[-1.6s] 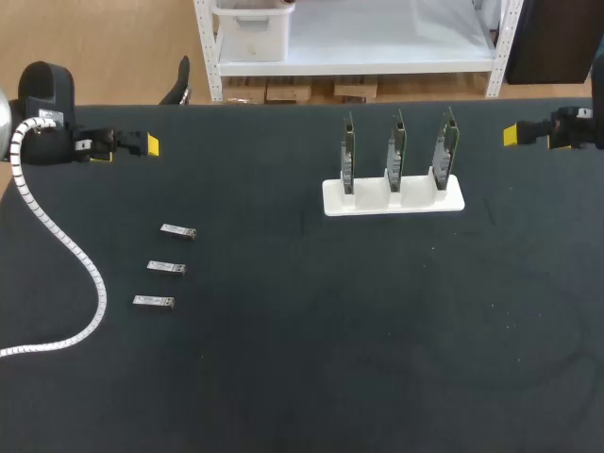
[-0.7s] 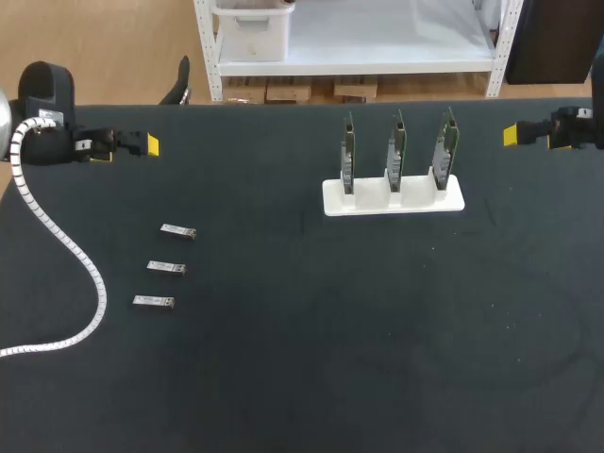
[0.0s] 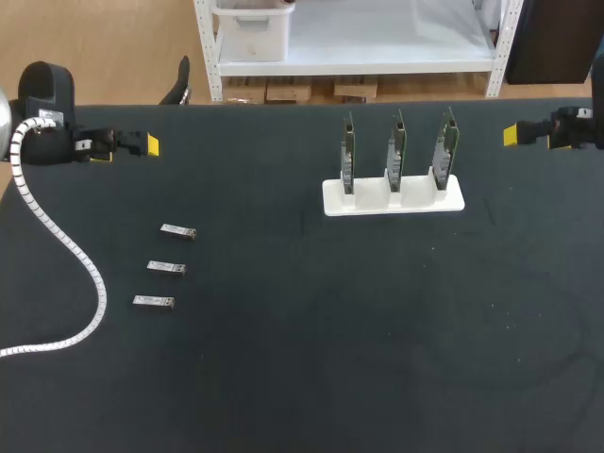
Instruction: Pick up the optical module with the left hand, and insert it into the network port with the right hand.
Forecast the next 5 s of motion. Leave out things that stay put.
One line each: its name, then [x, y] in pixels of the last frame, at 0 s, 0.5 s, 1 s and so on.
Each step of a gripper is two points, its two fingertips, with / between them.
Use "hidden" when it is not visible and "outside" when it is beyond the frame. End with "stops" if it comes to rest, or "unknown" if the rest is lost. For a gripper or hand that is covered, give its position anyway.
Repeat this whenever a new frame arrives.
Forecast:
robot's left gripper: [110, 155]/[154, 150] [112, 154]/[155, 155] [100, 148]/[134, 177] [112, 131]/[124, 168] [128, 134]/[130, 179] [158, 168]/[144, 220] [172, 184]/[148, 230] [176, 194]/[159, 238] [166, 197]/[154, 239] [170, 205]/[161, 244] [172, 208]/[164, 246]

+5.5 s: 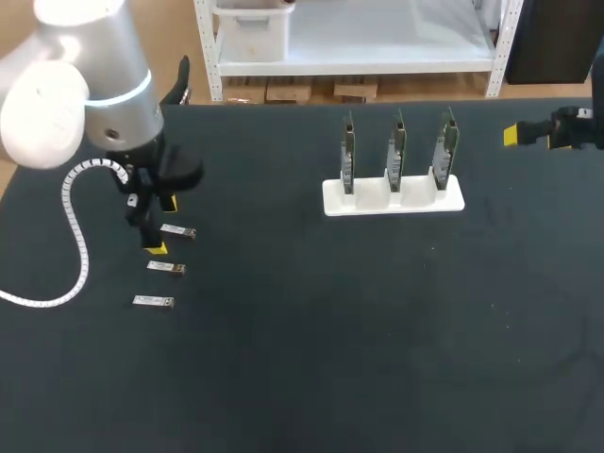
silver optical module: [178, 231] [178, 231] [178, 231] [178, 231] [183, 214] [205, 135] [214, 80] [245, 74] [310, 70] [339, 77] [348, 86]
robot's left gripper: [170, 212]/[161, 250] [177, 215]/[166, 255] [175, 216]/[164, 256] [173, 224]/[167, 247] [171, 223]/[169, 229] [204, 131]/[204, 137] [208, 86]/[208, 91] [240, 73]/[241, 78] [310, 77]/[310, 82] [343, 87]/[344, 92] [349, 94]/[349, 99]

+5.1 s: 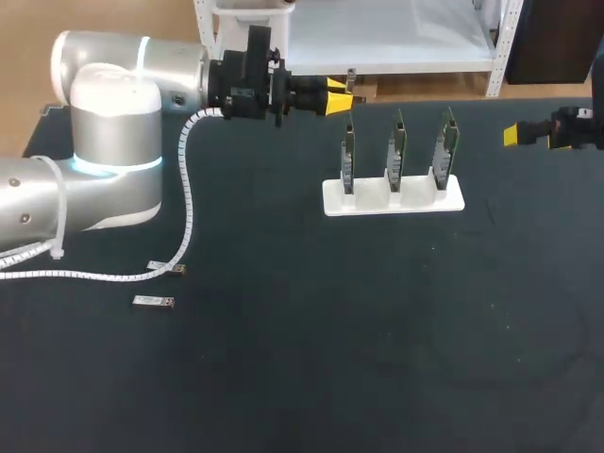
silver optical module: [350, 88] [352, 93] [352, 99] stops
robot's left gripper: [350, 95]/[350, 100] [354, 101]/[354, 106] [353, 107]/[353, 111] stops
robot's right gripper: [508, 140]/[549, 143] [508, 140]/[549, 143] [508, 140]/[549, 143] [508, 140]/[549, 143] [503, 137]/[543, 135] [464, 111]/[496, 94] [449, 108]/[471, 93] [431, 117]/[438, 88] [410, 111]/[408, 74] [389, 104]/[384, 74] [377, 104]/[369, 74]

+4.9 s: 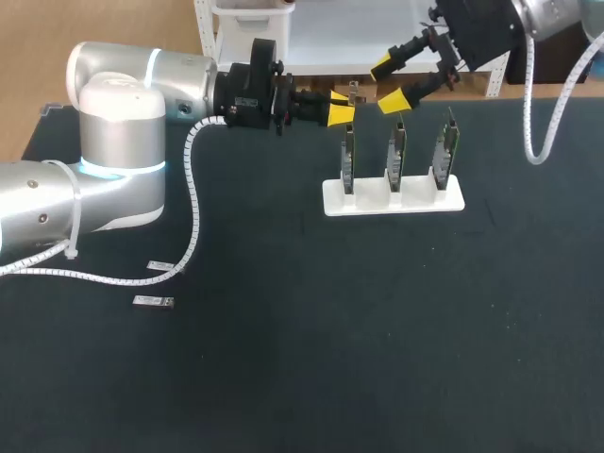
robot's left gripper: [353, 107]/[353, 112] [353, 107]/[353, 112] [353, 107]/[353, 112] [353, 107]/[353, 112] [353, 107]/[353, 112] [353, 107]/[353, 112] [352, 96]/[351, 125] [347, 97]/[346, 132] [334, 106]/[335, 140] stops
robot's right gripper: [381, 106]/[373, 75] [367, 109]/[361, 79] [359, 105]/[353, 74] [353, 105]/[347, 74] [350, 99]/[346, 80] [350, 91]/[349, 87] [352, 91]/[352, 86] stops

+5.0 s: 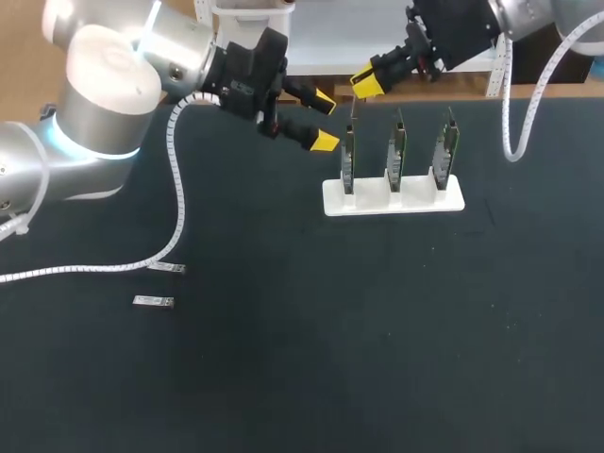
silver optical module: [355, 101] [352, 106] [350, 109] stops
robot's right gripper: [356, 90]/[355, 85] [353, 96]/[351, 91] [350, 100]/[349, 95] stops

